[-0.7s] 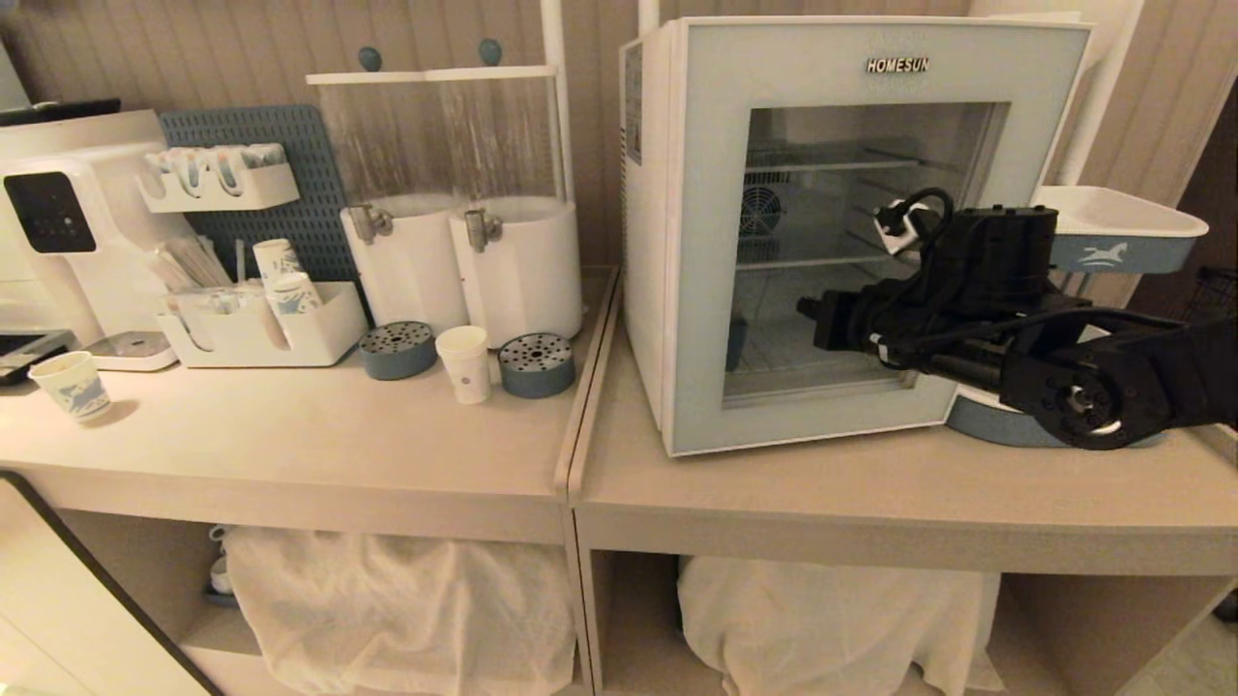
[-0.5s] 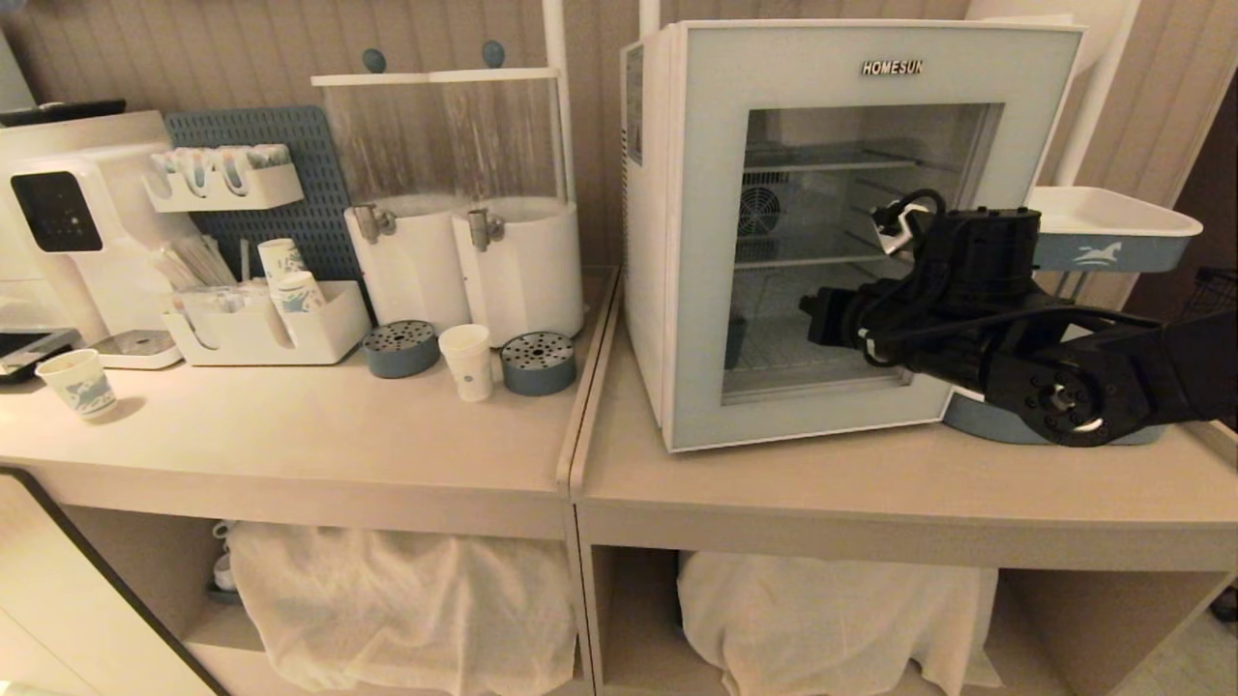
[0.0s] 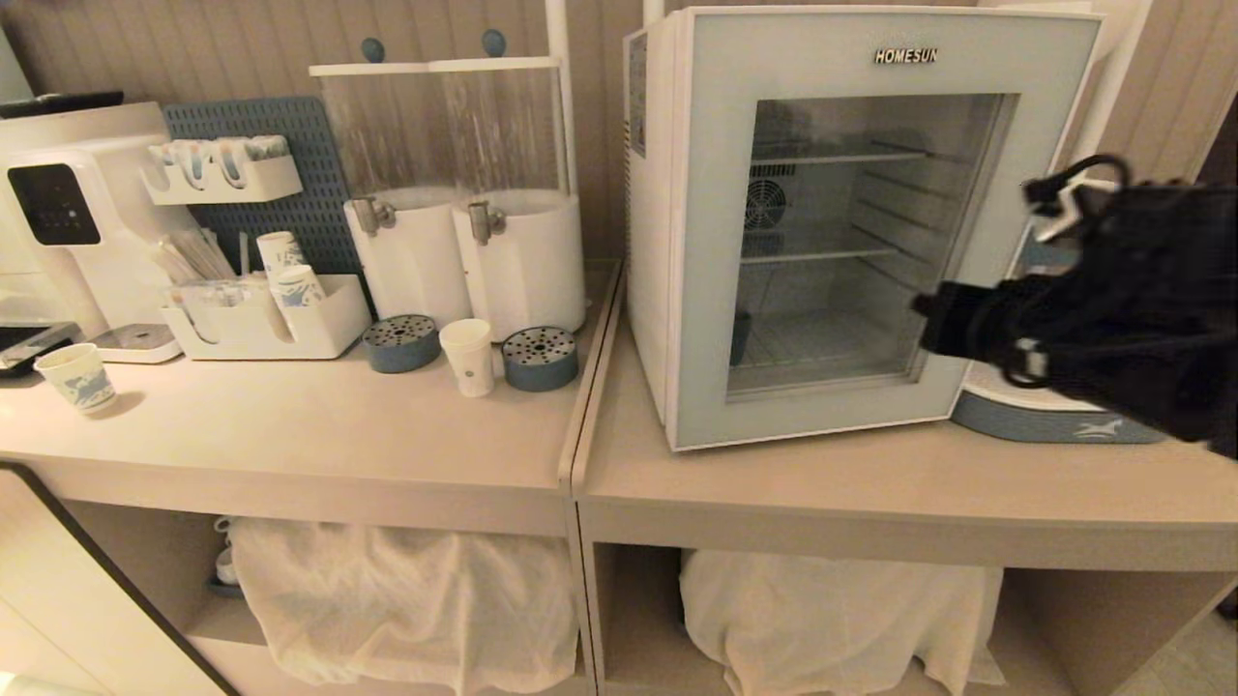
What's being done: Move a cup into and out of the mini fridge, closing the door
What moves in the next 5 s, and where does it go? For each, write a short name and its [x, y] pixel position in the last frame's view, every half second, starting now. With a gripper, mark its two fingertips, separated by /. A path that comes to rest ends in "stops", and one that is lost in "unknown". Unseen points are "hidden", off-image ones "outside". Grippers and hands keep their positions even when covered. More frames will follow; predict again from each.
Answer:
robot's right gripper: [925, 315]/[927, 315] outside outside outside stops

